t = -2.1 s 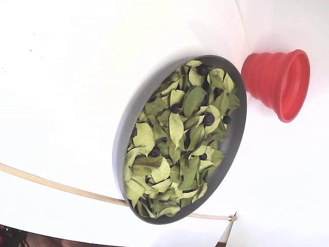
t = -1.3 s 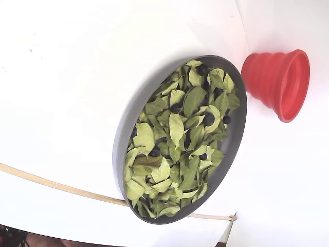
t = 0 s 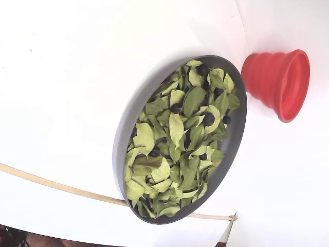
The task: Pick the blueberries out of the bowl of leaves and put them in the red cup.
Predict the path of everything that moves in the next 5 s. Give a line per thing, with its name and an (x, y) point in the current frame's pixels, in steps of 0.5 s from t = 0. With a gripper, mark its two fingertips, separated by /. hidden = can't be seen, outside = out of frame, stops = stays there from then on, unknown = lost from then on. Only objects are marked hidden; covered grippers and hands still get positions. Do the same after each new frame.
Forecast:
gripper: outside outside outside outside outside (305, 235)/(307, 231) (297, 219)/(299, 214) (292, 202)/(292, 197) (276, 192)/(276, 187) (269, 183)/(268, 178) (261, 171)/(260, 166)

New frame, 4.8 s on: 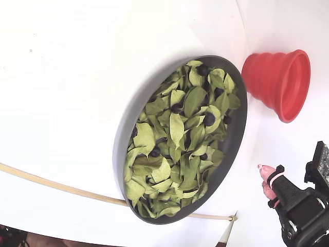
gripper: (261, 177)/(260, 171) (254, 165)/(252, 159) (244, 158)/(241, 152) (237, 149)/(234, 143) (232, 140)/(229, 134) (225, 134)/(222, 128) (220, 129)/(217, 121) (217, 126)/(214, 118) (214, 124)/(211, 115) (211, 123)/(208, 115) (211, 123)/(209, 118)

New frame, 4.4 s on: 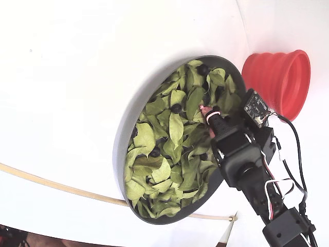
gripper: (210, 124)/(207, 115) (211, 123)/(209, 118) (210, 125)/(208, 121) (220, 125)/(218, 120) (239, 124)/(237, 119) (244, 125)/(243, 120) (250, 127)/(248, 122) (268, 123)/(267, 118) (298, 121)/(297, 116) (319, 119)/(318, 114) (309, 113)/(308, 108)

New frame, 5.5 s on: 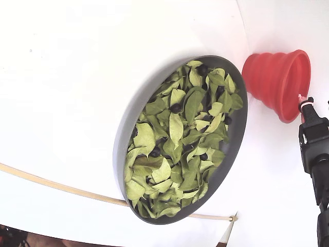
gripper: (305, 110)/(304, 105) (302, 110)/(301, 101) (293, 117)/(291, 108) (305, 121)/(304, 112) (304, 130)/(303, 121) (297, 143)/(296, 135) (280, 158)/(279, 150) (277, 159)/(276, 151) (270, 158)/(269, 150) (253, 158)/(252, 150) (245, 154)/(244, 146)

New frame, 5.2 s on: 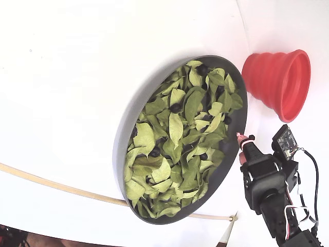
gripper: (242, 150)/(241, 142) (235, 142)/(235, 135) (234, 138)/(233, 130) (233, 133)/(232, 125) (233, 128)/(233, 121) (230, 127)/(229, 120) (229, 126)/(228, 118) (228, 126)/(227, 118) (228, 126)/(228, 120) (229, 126)/(228, 122) (229, 126)/(228, 123)

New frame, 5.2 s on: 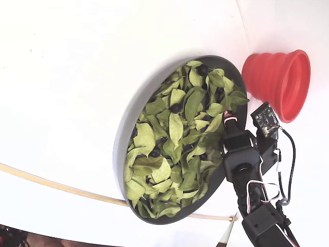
gripper: (229, 126)/(228, 124) (228, 130)/(228, 127) (232, 130)/(231, 128) (236, 130)/(235, 127) (233, 129)/(232, 124) (226, 130)/(225, 125) (224, 132)/(223, 126) (220, 133)/(219, 130) (222, 133)/(221, 130) (230, 130)/(230, 128) (240, 130)/(240, 128)

